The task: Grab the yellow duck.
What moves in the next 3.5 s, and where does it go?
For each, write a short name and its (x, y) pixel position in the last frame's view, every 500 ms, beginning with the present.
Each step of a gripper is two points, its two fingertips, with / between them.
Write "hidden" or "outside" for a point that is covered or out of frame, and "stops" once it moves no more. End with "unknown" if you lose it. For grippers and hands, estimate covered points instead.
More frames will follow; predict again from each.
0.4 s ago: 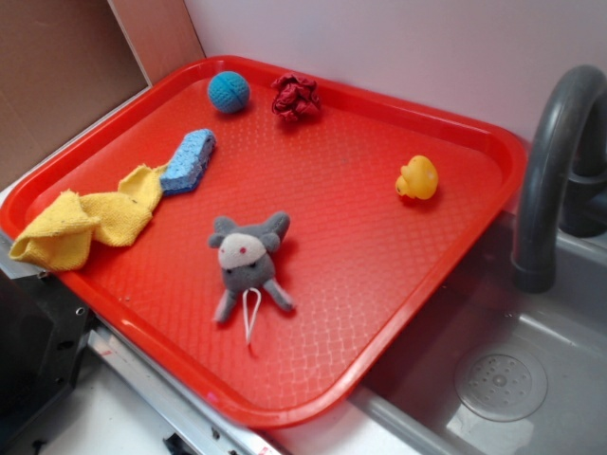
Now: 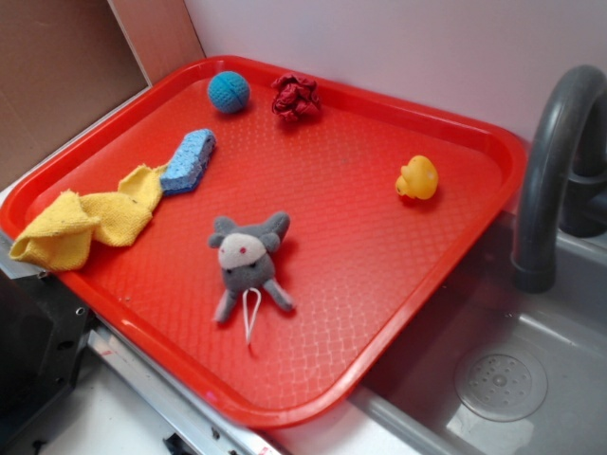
yellow rubber duck: (417, 178) (417, 178) (417, 178) (417, 178) (417, 178) (414, 178) (406, 177) (339, 100)
robot's right gripper: outside (12, 49)/(86, 51) (190, 92)/(274, 77) (307, 127)/(387, 114) (350, 164)/(425, 157) (371, 192)/(443, 191) (380, 191)/(423, 191) (286, 91)/(321, 90)

